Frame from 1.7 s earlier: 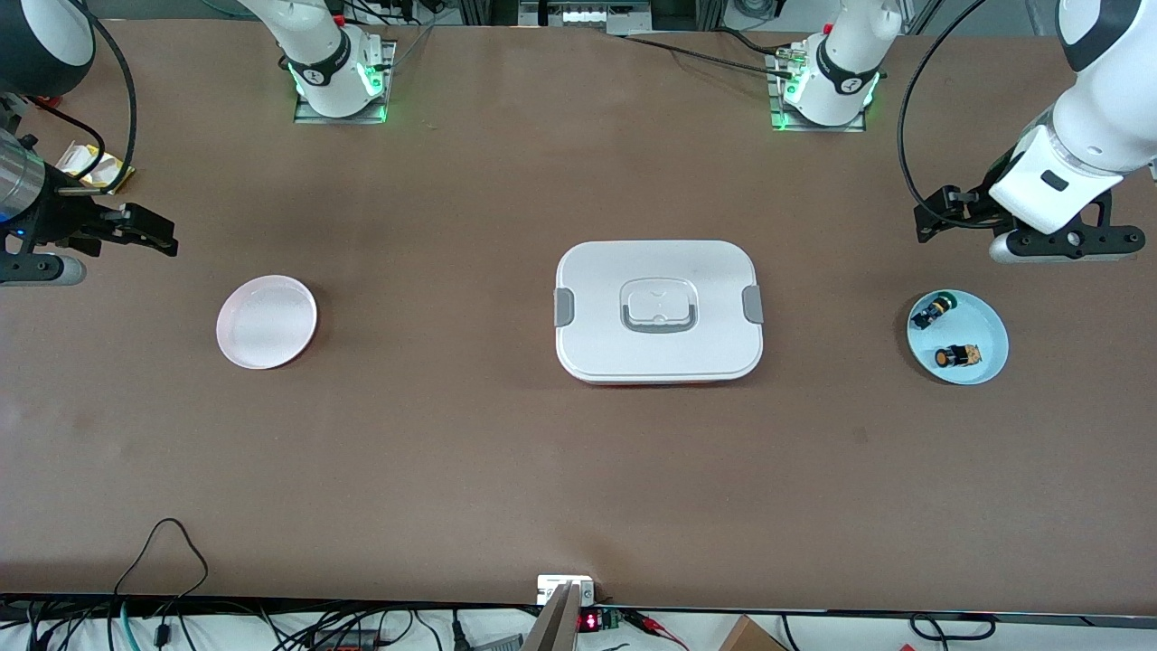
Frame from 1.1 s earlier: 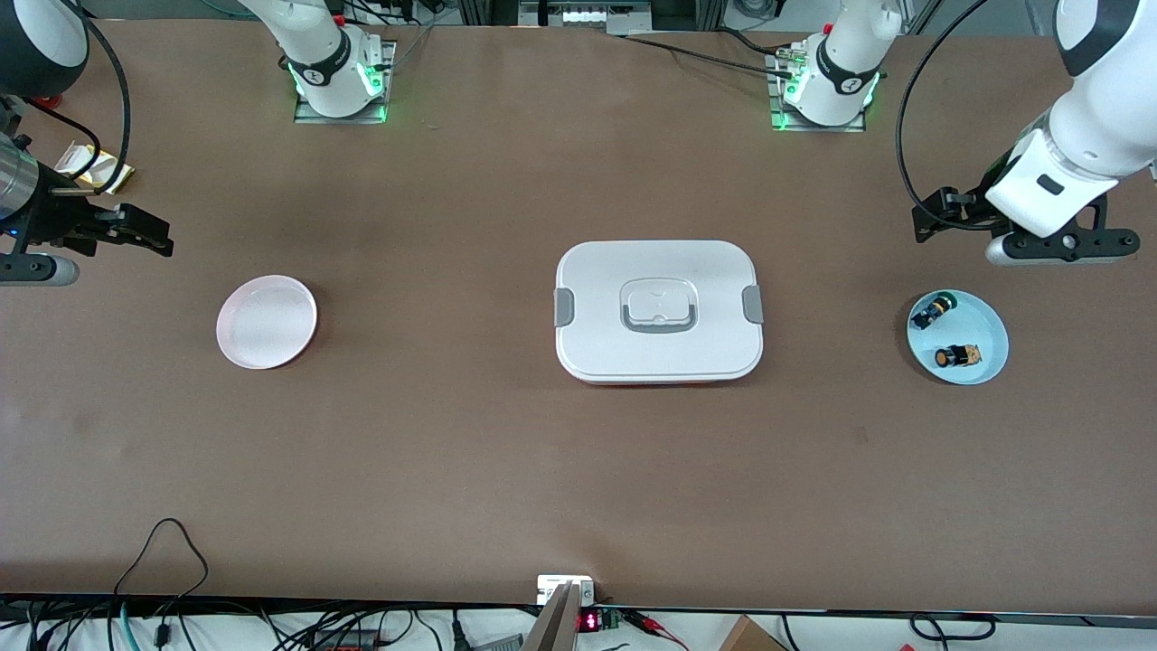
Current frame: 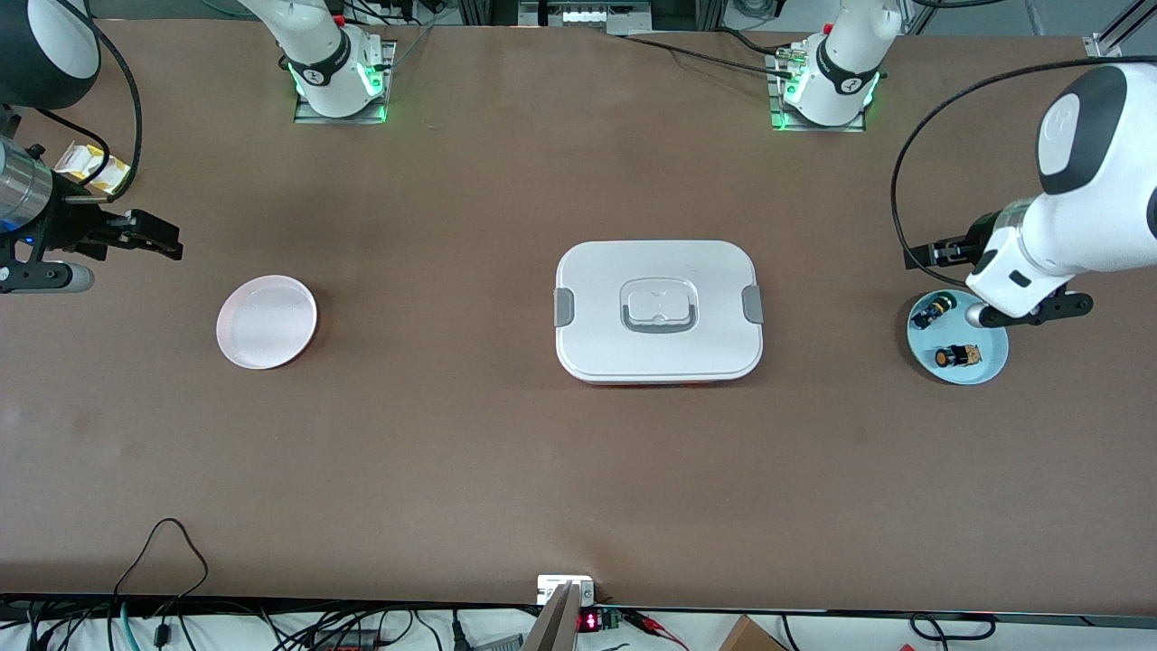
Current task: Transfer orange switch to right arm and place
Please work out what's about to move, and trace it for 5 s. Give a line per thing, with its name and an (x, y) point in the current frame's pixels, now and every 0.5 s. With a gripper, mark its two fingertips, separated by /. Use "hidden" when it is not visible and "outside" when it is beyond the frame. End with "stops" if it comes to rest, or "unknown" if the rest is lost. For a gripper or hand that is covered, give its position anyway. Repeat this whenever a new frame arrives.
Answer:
orange and black switch: (958, 356) (958, 356) (958, 356) (958, 356) (958, 356) (958, 355) (959, 348) (960, 340) (934, 328) (852, 314) (768, 287)
robot's left gripper: (909, 259)/(971, 249) (927, 302)/(982, 293) (934, 332)/(986, 326) (942, 347)/(990, 342) (937, 354)/(984, 349) (937, 358)/(982, 356) (936, 356)/(970, 355) (940, 347)/(974, 350) (926, 321)/(958, 329) (843, 307)/(861, 332) (765, 250)/(766, 288)
robot's right gripper: (108, 254)/(178, 254) (123, 255)/(193, 253) (144, 251)/(215, 246) (144, 246)/(215, 241) (145, 245)/(216, 240) (145, 243)/(216, 238) (146, 241)/(217, 235) (147, 240)/(217, 234) (179, 231)/(243, 224) (249, 226)/(304, 211) (323, 225)/(363, 207)

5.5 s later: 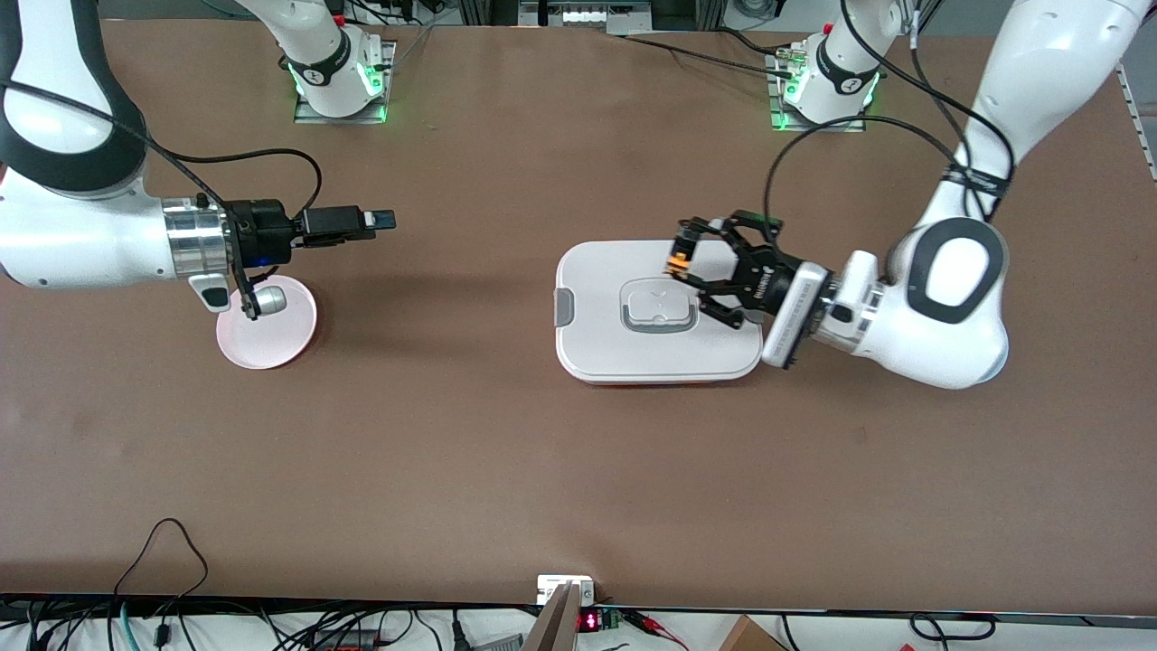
orange and black switch: (682, 253) (609, 244) (537, 235) (500, 228) (494, 224) stops
robot's left gripper: (685, 222)/(670, 269) (567, 204)/(559, 253) (523, 210)/(523, 261) (493, 199)/(496, 250) (493, 198)/(496, 249) (493, 198)/(496, 249) (493, 199)/(496, 250) (493, 199)/(496, 250) (493, 199)/(496, 250) (500, 191)/(503, 259) (528, 180)/(522, 250)
robot's right gripper: (378, 230)/(397, 221) (402, 226)/(407, 228) (409, 227)/(399, 250) (434, 216)/(428, 239) (464, 209)/(459, 235) (488, 212)/(482, 239) (498, 207)/(493, 234) (504, 210)/(501, 231) stops

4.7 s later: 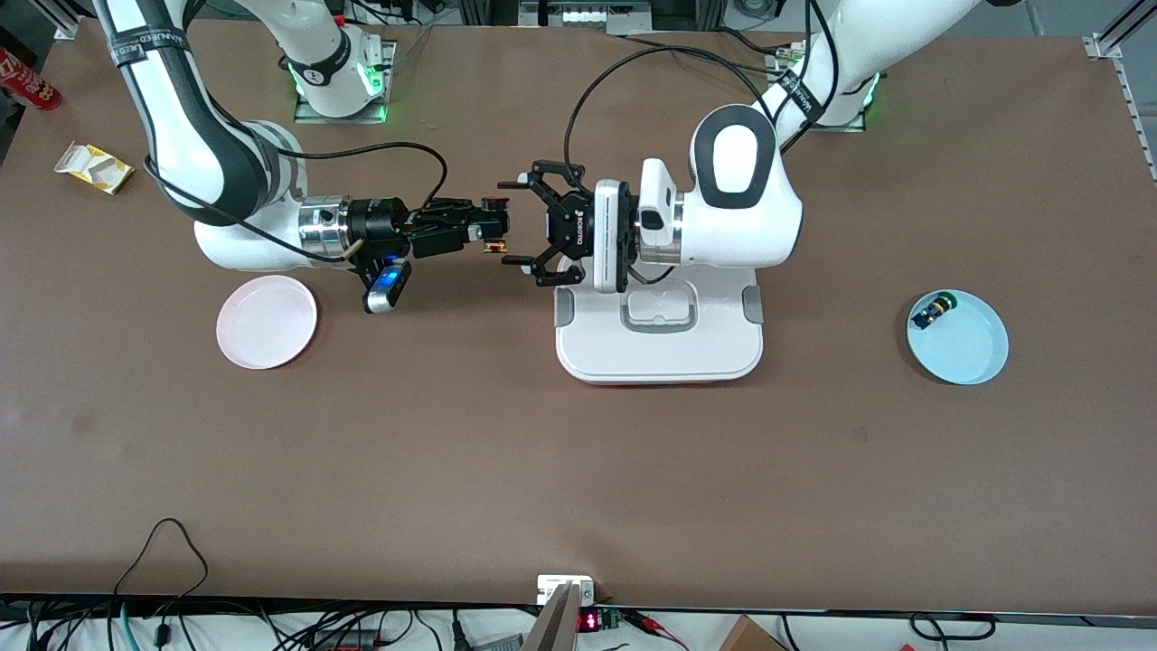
orange and black switch: (494, 224) (482, 229) (441, 231) (402, 228) (371, 230) (331, 245) (288, 261) (258, 286) (249, 299) (250, 306) (256, 309)
robot's left gripper: (500, 188)/(503, 256) (561, 180)/(552, 249) (659, 162)/(650, 229) (730, 161)/(745, 221) (775, 174)/(828, 218) (847, 237)/(917, 261) (889, 250)/(957, 264) (911, 259)/(977, 263) (917, 263)/(987, 266) (914, 263)/(983, 266) (908, 262)/(976, 265)
robot's right gripper: (507, 215)/(505, 227) (496, 221)/(493, 232) (454, 224)/(453, 233) (408, 225)/(413, 227) (370, 231)/(381, 223) (326, 248)/(340, 234) (277, 271)/(292, 253) (244, 299)/(257, 277) (236, 317)/(245, 293) (238, 325)/(245, 303) (247, 327)/(253, 305)

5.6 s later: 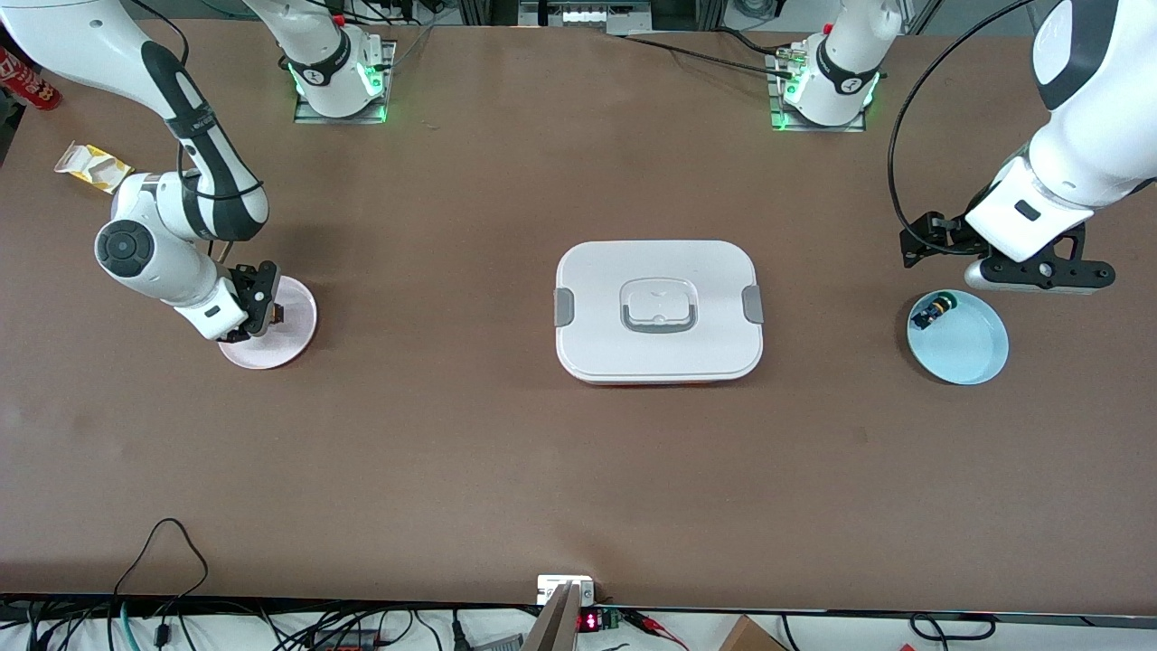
robot's right gripper: (257, 328)/(262, 307) (263, 330)/(268, 309) (257, 340)/(267, 305) (224, 339)/(245, 294) (219, 315)/(257, 282) (244, 278)/(294, 269) (188, 237)/(251, 232) (101, 232)/(172, 236) (98, 228)/(165, 235) (107, 235)/(174, 239) (109, 226)/(177, 228)

